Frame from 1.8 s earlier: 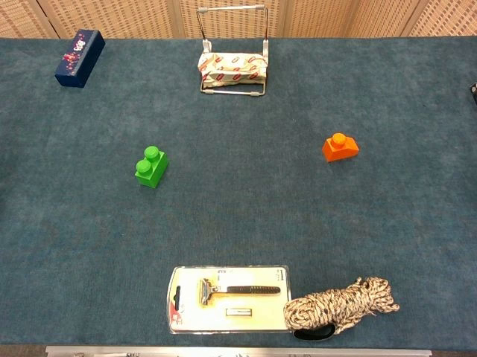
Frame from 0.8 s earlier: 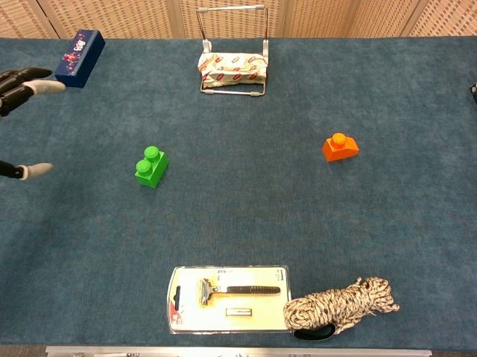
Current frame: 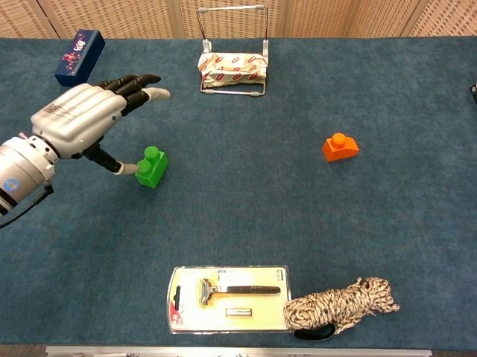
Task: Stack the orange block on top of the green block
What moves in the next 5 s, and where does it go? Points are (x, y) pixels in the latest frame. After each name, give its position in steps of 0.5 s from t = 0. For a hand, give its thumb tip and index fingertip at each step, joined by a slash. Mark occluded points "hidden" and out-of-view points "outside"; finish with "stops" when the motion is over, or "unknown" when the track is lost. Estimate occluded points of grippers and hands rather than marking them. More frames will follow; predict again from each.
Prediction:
green block: (152, 167) (152, 167) (152, 167) (152, 167) (147, 166) (139, 164) (136, 164) (136, 164) (137, 164) (148, 161) (176, 151)
left robot hand: (137, 169)/(168, 94) (160, 178)/(191, 108) (163, 179)/(192, 112) (163, 179)/(190, 116) (148, 177)/(172, 113) (130, 171)/(151, 107) (129, 172)/(145, 129) (134, 173)/(141, 148) (136, 174)/(140, 153) (147, 171)/(151, 150) (175, 161)/(179, 140)

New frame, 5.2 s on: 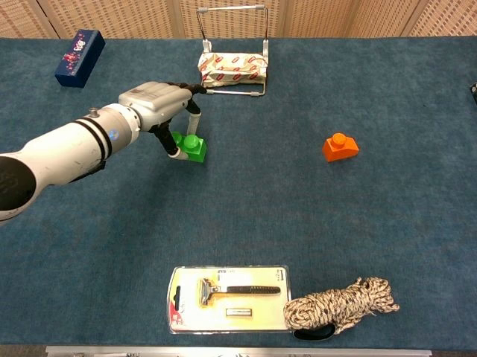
green block: (188, 147) (215, 144) (227, 148) (230, 150) stops
left robot hand: (186, 157)/(190, 135) (217, 152)/(220, 132) (228, 155)/(230, 135) (233, 157)/(240, 136) (231, 158)/(252, 116) (176, 156)/(204, 107) (91, 165)/(118, 104) (1, 177)/(15, 109) outside outside outside
right robot hand: outside outside outside outside outside outside outside outside (426, 96)/(411, 32) (335, 106)/(306, 37) (300, 134)/(262, 63)

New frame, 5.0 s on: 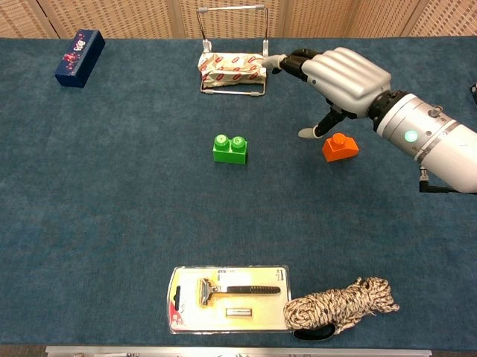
green block: (230, 150) (230, 150) (230, 150) (230, 150) (230, 150) (230, 150) (230, 150) (228, 147) (226, 143) stops
right robot hand: (300, 134)/(262, 63) (290, 147)/(246, 80) (282, 151)/(235, 89) (268, 155)/(219, 96) (256, 157)/(206, 101) (248, 161)/(198, 108) (243, 162)/(194, 109) (240, 155)/(194, 102) (239, 146)/(194, 93) (240, 142)/(195, 88) (269, 134)/(223, 74)

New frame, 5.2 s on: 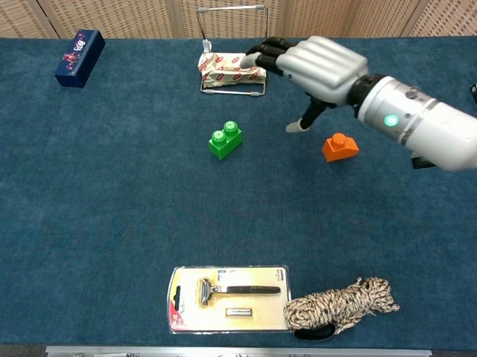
orange block: (340, 148) (340, 148) (340, 148) (340, 148) (340, 148) (340, 148) (338, 148) (332, 133) (312, 106) (281, 91) (260, 91)
right robot hand: (288, 129)/(242, 65) (379, 125)/(352, 73) (386, 142)/(361, 96) (374, 154)/(353, 118) (360, 159)/(343, 128) (351, 156)/(339, 133) (346, 154)/(337, 134) (340, 139)/(330, 118) (322, 112)/(308, 91) (293, 95)/(275, 75) (271, 93)/(252, 75)

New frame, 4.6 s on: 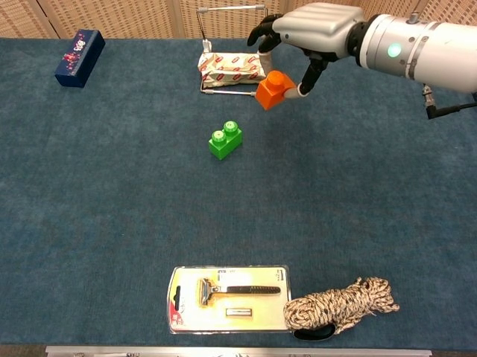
orange block: (275, 90) (256, 91) (239, 99) (230, 110) (221, 121) (222, 125) (223, 128) (225, 130) stops
right robot hand: (286, 94)/(268, 73) (267, 93)/(247, 76) (250, 101)/(231, 83) (240, 112)/(221, 96) (230, 123)/(211, 109) (231, 125)/(212, 112) (232, 128)/(214, 115) (233, 131)/(215, 117) (238, 131)/(201, 108) (260, 121)/(207, 85) (286, 105)/(236, 64)

